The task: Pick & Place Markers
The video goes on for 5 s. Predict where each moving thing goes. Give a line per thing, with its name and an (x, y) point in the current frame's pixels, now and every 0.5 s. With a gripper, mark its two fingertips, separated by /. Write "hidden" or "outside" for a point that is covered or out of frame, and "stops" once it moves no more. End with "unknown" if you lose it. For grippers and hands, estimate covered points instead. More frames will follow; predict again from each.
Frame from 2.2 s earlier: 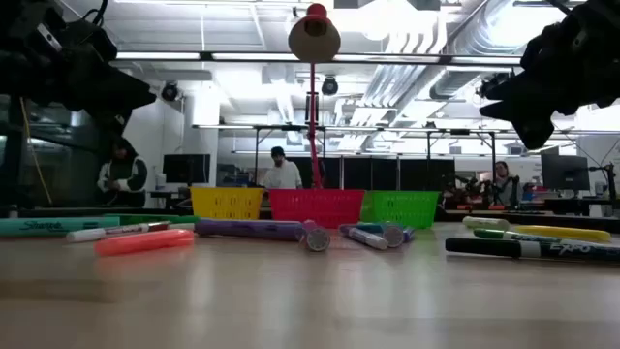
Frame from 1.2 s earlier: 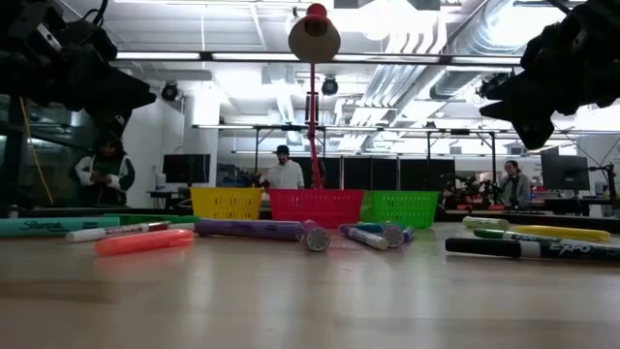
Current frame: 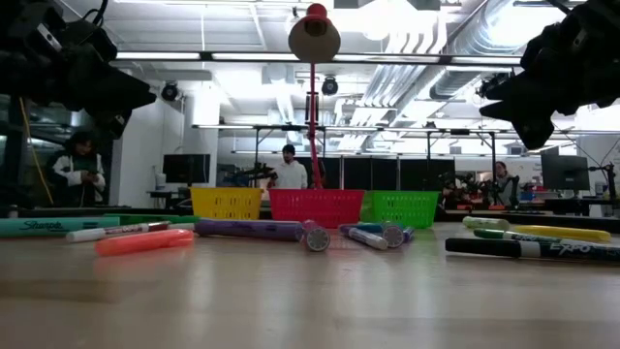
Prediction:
robot's left gripper: (154, 100)/(148, 91) (154, 100)/(148, 91) (154, 100)/(148, 91) (159, 105)/(155, 97) (159, 103)/(155, 95) (157, 91)/(151, 78) (168, 116)/(174, 101) (166, 148)/(168, 142) (156, 187)/(155, 186) (154, 211)/(148, 213) (141, 232)/(132, 237)

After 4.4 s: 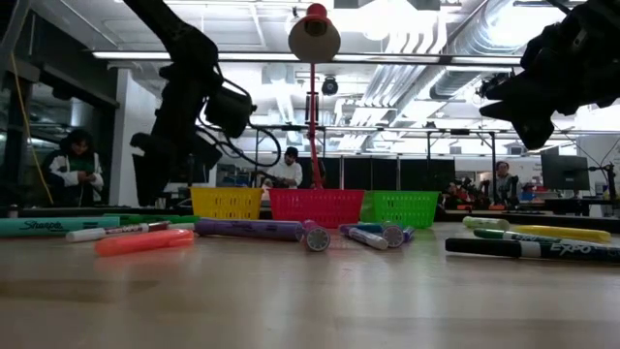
thin white marker with dark pink cap: hidden hidden hidden hidden hidden hidden hidden (134, 195) (186, 175) (219, 167) (223, 176)
robot's left gripper: (151, 206)/(145, 208) (143, 231)/(134, 234) (142, 234)/(134, 237) (143, 234)/(135, 237) (143, 235)/(138, 237) (140, 236)/(139, 236) (142, 220)/(141, 220) (160, 190)/(159, 191) (214, 163)/(212, 164) (228, 169)/(225, 170) (227, 188)/(224, 189)

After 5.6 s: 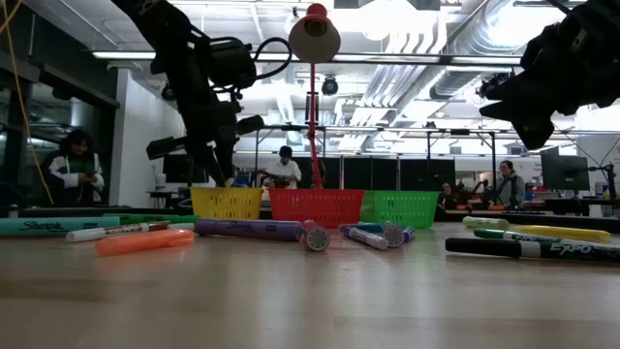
robot's left gripper: (230, 187)/(227, 188) (233, 185)/(224, 189) (231, 180)/(224, 184) (219, 177)/(218, 177) (217, 167)/(222, 163) (226, 197)/(233, 196) (226, 212)/(233, 213) (211, 212)/(226, 214) (206, 231)/(219, 234) (209, 236)/(213, 236) (205, 230)/(207, 231)

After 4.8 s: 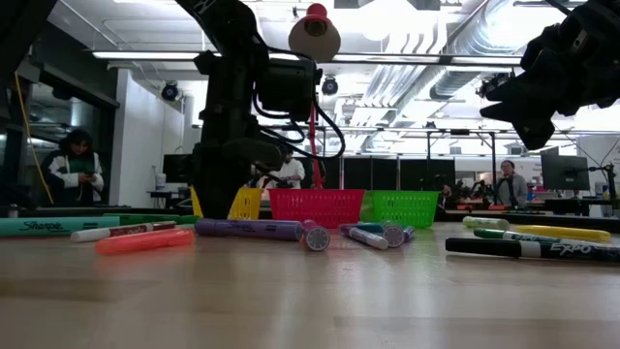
thin white marker with red cap: (223, 229) (221, 213) (224, 189) (228, 163) (233, 145) (234, 174) hidden hidden hidden hidden hidden
thin white marker with brown cap: (123, 232) (117, 231) (124, 231) (134, 231) (142, 232) (148, 232) stops
robot's left gripper: (208, 236)/(210, 236) (206, 220)/(208, 220) (222, 171)/(224, 170) (230, 141)/(233, 141) (230, 153)/(234, 152) (229, 175)/(233, 174) (231, 192)/(241, 188) (230, 190)/(245, 186) (213, 166)/(229, 162) (165, 170)/(183, 166) (138, 177)/(142, 174)

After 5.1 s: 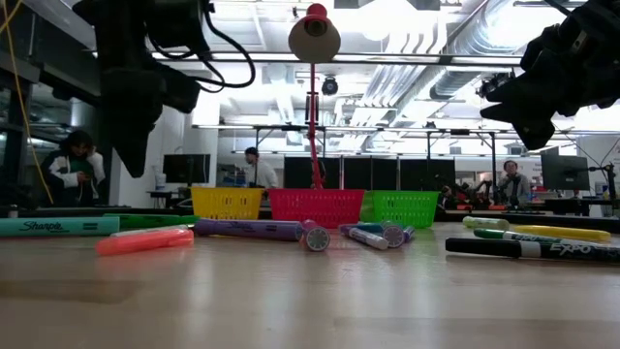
green highlighter: (151, 221) (151, 221) (151, 221) (151, 221) (158, 211) (193, 161) (241, 123) (293, 139) (316, 168) (319, 181) hidden
robot's left gripper: (140, 177)/(142, 175) (135, 198)/(126, 201) (128, 219)/(117, 226) (121, 228)/(114, 232) (114, 231)/(111, 231) (143, 195)/(140, 194) (218, 135)/(216, 132) (275, 148)/(276, 148) (290, 176)/(292, 176) (291, 184)/(292, 184) (291, 183)/(293, 184)

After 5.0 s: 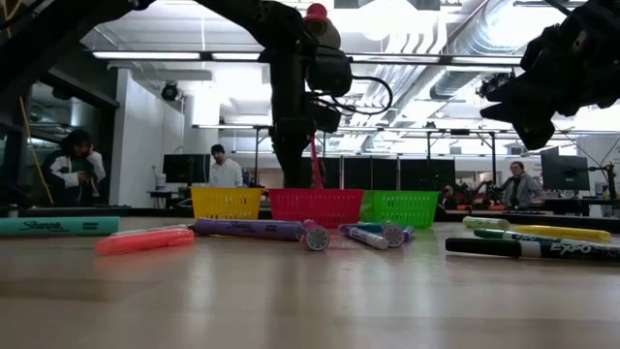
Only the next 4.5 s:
robot's left gripper: (291, 183)/(293, 184) (281, 163)/(284, 163) (246, 142)/(253, 140) (182, 139)/(190, 137) (105, 162)/(111, 159) (66, 175)/(68, 175) (41, 199)/(43, 204) (38, 222)/(41, 228) (6, 232)/(1, 237) outside

